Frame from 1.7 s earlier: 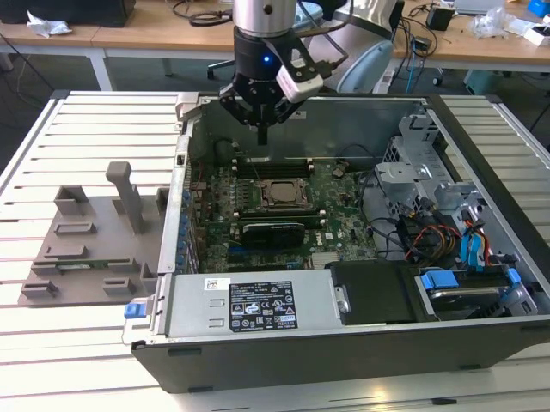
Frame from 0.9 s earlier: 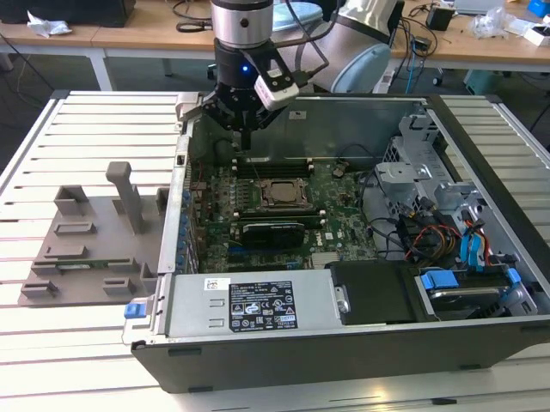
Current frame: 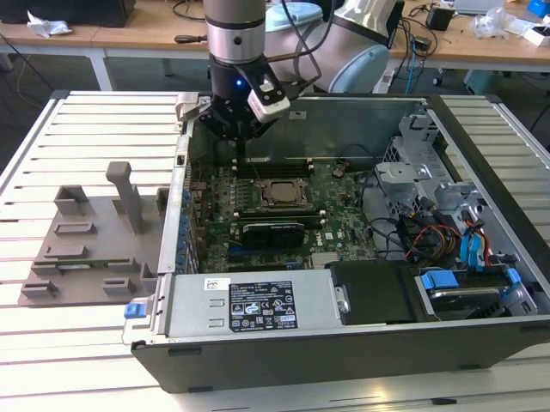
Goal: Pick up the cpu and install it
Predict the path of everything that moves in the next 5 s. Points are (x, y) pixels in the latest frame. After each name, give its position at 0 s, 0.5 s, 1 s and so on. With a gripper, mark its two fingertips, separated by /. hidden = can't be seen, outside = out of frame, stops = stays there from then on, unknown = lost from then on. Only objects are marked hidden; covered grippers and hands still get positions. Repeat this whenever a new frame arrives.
thin metal socket lever: (255, 171) (257, 170) (261, 170) (267, 171) (273, 171) (278, 172) stops
gripper: (240, 159)/(240, 159) (245, 161)/(245, 161) (255, 161)/(254, 161) (262, 162)/(262, 162) (265, 162)/(264, 162) (265, 165)/(265, 165) (265, 169)/(265, 169) (267, 173)/(267, 173) (270, 175)/(270, 175) (273, 177)/(273, 177) (276, 179)/(276, 179)

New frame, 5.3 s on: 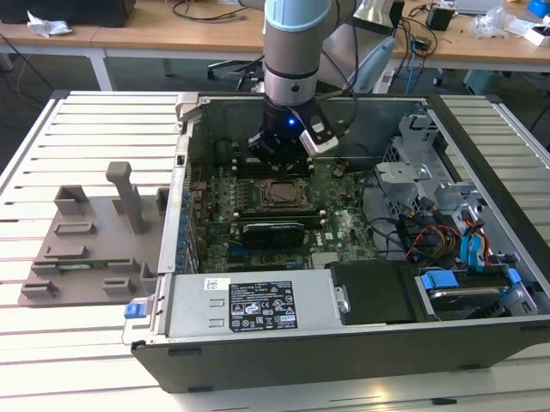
gripper: (279, 180)/(279, 180) (282, 182)/(282, 182) (284, 182)/(284, 182) (287, 182)/(287, 182) stops

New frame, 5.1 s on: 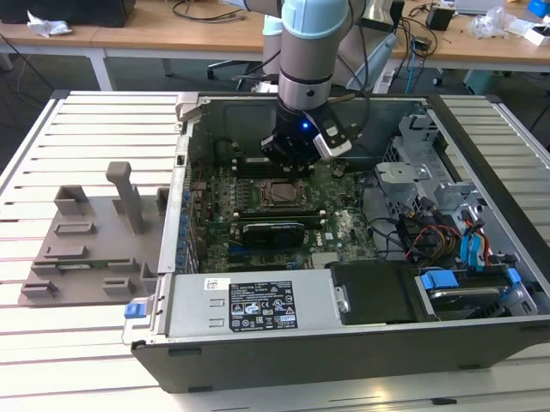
gripper: (291, 181)/(291, 181) (291, 179)/(290, 179) (291, 179)/(291, 179) (292, 181)/(292, 181) (293, 186)/(293, 186) (293, 188)/(293, 188) (294, 185)/(293, 185) (295, 179)/(294, 180) (295, 174)/(295, 174) (296, 168)/(296, 168) (297, 162)/(297, 162)

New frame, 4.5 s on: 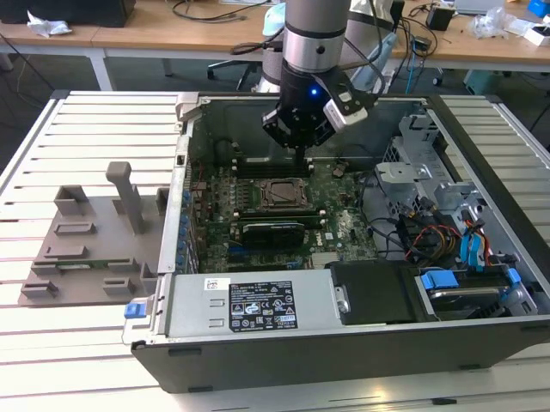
gripper: (296, 168)/(296, 168) (297, 162)/(297, 162) (298, 155)/(297, 155) (299, 148)/(299, 148) (299, 146)/(299, 146) (299, 146)/(299, 146) (299, 148)/(299, 148) (300, 151)/(300, 151) (301, 155)/(300, 155) (300, 161)/(300, 161) (300, 163)/(300, 163)

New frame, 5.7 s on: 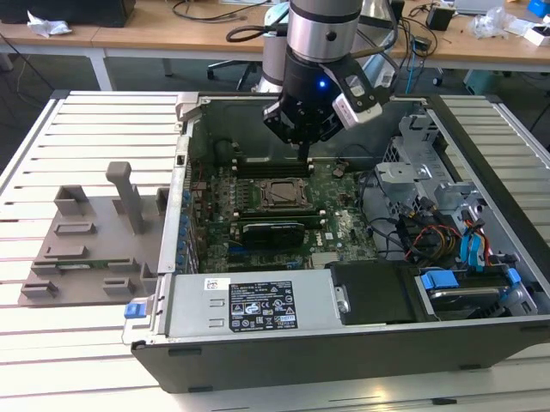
gripper: (300, 165)/(300, 165) (300, 167)/(299, 167) (300, 169)/(299, 169) (300, 171)/(299, 171) (299, 176)/(299, 176) (298, 184)/(298, 184) (296, 193)/(296, 193) (294, 200)/(293, 200) (290, 205)/(290, 205) (285, 210)/(285, 210) (277, 215)/(277, 215)

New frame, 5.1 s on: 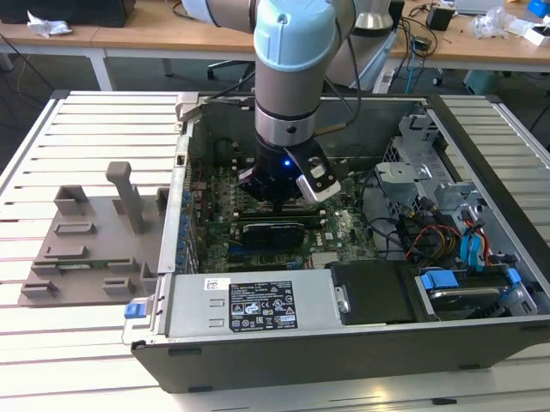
gripper: (276, 215)/(275, 215) (270, 216)/(270, 216) (267, 216)/(267, 216) (264, 216)/(264, 216) (262, 214)/(261, 214) (260, 214)/(260, 214) (260, 213)/(259, 213) (267, 208)/(267, 208) (275, 203)/(275, 203) (283, 199)/(282, 199) (284, 195)/(284, 195)

